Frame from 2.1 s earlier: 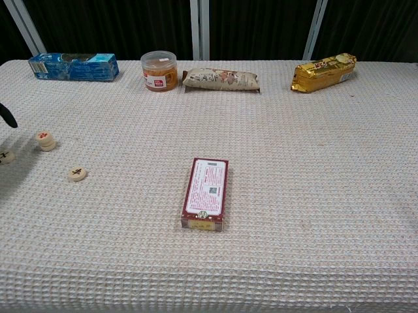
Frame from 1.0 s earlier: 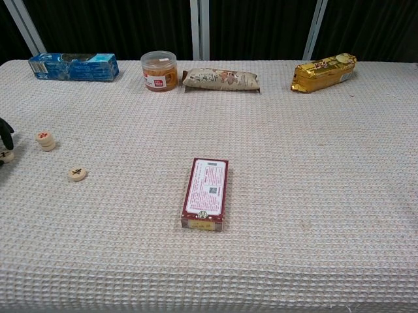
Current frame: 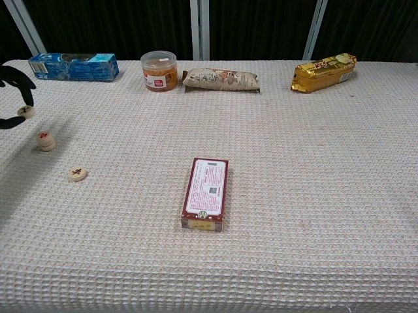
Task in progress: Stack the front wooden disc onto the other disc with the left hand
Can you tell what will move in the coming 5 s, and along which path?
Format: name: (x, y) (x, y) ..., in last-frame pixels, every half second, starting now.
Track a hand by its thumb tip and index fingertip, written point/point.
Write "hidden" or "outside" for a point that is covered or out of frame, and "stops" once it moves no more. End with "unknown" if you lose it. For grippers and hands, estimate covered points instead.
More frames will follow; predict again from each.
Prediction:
wooden disc with black character: (26, 112) (40, 125) (42, 131) stops
left robot hand: (24, 118)/(31, 106) (38, 131)/(45, 119) (40, 136)/(47, 124) (39, 138)/(46, 126) (39, 138)/(46, 126) (40, 138)/(49, 126) (40, 137)/(51, 127) (39, 138)/(50, 127) (39, 137)/(50, 126) (44, 141)/(55, 128) (65, 166)/(76, 149)

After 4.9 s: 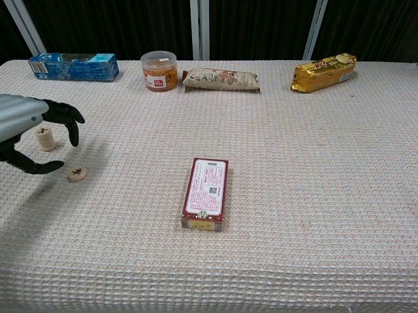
wooden disc with black character: (77, 174) (77, 174) (77, 174) (73, 145) (38, 121) (43, 126) stops
left robot hand: (63, 163)/(75, 145) (69, 179)/(81, 161) (71, 181)/(82, 166) (67, 151)/(76, 138) (33, 127)/(40, 114) (38, 131)/(46, 119) (38, 133)/(45, 121) (39, 134)/(46, 122) (36, 134)/(44, 123) (36, 135)/(48, 119) outside

